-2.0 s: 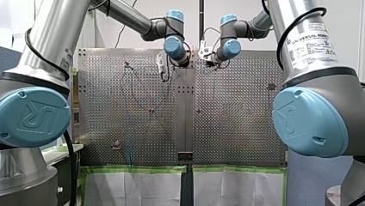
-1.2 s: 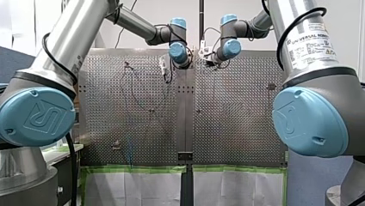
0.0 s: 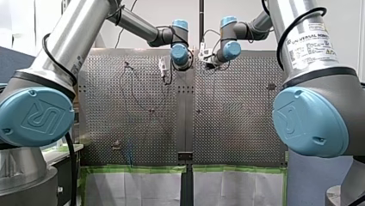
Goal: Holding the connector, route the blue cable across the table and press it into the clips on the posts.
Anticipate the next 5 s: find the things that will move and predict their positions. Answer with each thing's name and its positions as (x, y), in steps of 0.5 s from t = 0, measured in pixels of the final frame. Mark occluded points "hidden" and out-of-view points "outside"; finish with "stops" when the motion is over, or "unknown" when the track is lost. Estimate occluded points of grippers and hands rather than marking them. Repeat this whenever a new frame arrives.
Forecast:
blue cable with connector: (148, 102) (148, 103) (149, 104) (150, 105) (151, 105) (152, 104) (153, 104) (155, 103) stops
robot's left gripper: (185, 66) (185, 76) (187, 86) (188, 104) (190, 113) (192, 112) (190, 114) (191, 113) (189, 107) (189, 111) (191, 110)
robot's right gripper: (208, 66) (207, 71) (209, 84) (210, 94) (212, 101) (215, 108) (218, 108) (222, 108) (226, 107) (227, 107) (231, 108)

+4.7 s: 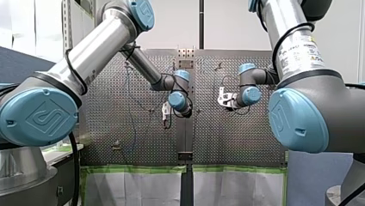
robot's left gripper: (189, 112) (193, 108) (206, 102) (211, 110) (214, 108) (215, 110) (215, 112) (214, 116) (215, 114) (215, 105) (216, 88)
robot's right gripper: (228, 107) (232, 108) (235, 110) (238, 110) (238, 110) (237, 110) (237, 110) (237, 109) (234, 109) (233, 99) (233, 81)

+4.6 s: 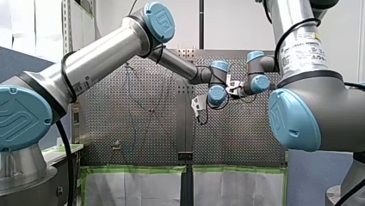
robot's left gripper: (216, 102) (216, 84) (214, 73) (213, 68) (214, 66) (212, 71) (209, 70) (211, 74) (210, 72) (213, 63) (205, 53)
robot's right gripper: (232, 95) (233, 78) (234, 67) (233, 62) (234, 61) (238, 62) stops

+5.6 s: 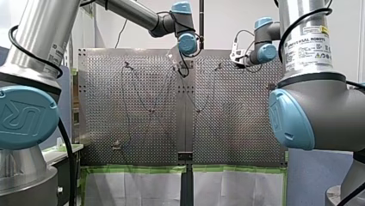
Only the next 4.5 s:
robot's left gripper: (192, 46) (197, 75) (196, 104) (191, 128) (184, 136) stops

